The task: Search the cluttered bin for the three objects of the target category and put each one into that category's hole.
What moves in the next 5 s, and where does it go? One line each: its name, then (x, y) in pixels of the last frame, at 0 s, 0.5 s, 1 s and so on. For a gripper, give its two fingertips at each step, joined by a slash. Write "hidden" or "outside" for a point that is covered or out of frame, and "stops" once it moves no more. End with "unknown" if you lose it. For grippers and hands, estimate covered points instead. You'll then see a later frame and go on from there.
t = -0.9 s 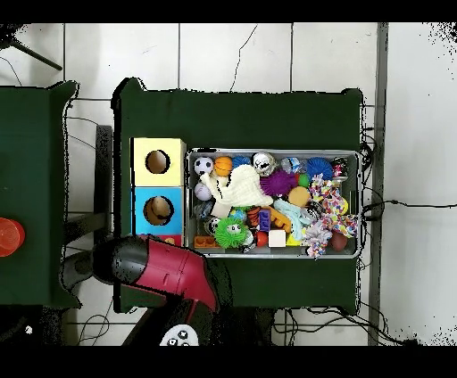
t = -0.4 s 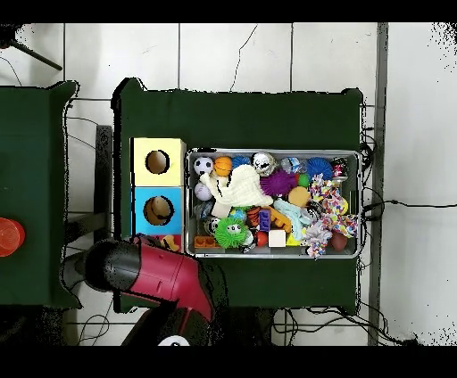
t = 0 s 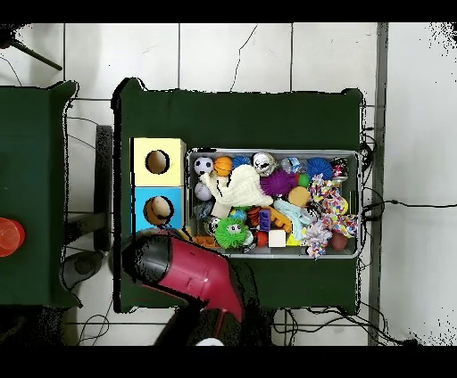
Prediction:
gripper: (192, 235)/(192, 235) (281, 237)/(281, 237) (329, 240)/(329, 240) (352, 225)/(352, 225) (364, 209)/(364, 209) (368, 197)/(368, 197) (363, 199)/(363, 199) (320, 202)/(320, 202) (269, 209)/(269, 209) (234, 220)/(234, 220) (201, 225)/(201, 225)

